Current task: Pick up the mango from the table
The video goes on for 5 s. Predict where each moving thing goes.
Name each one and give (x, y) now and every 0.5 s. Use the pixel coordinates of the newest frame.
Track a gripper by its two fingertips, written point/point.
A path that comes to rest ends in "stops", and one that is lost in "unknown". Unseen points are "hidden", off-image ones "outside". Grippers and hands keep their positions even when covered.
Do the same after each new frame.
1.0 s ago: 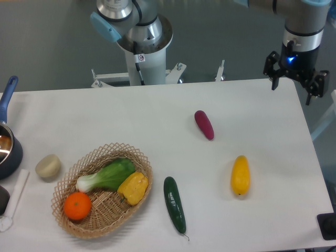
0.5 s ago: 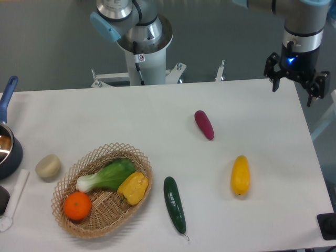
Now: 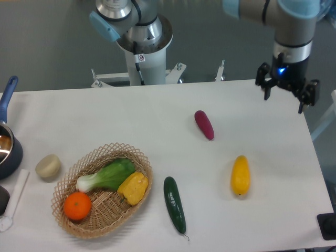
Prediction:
gripper: (300, 109)/(269, 96) (277, 136)/(245, 128) (266, 161)/(234, 158) (266, 181)/(235, 177) (261, 183)/(231, 180) (252, 186)/(223, 182) (249, 187)/(225, 183) (250, 186)/(229, 182) (251, 184)/(233, 181) (254, 180)/(239, 177) (252, 177)/(234, 175)

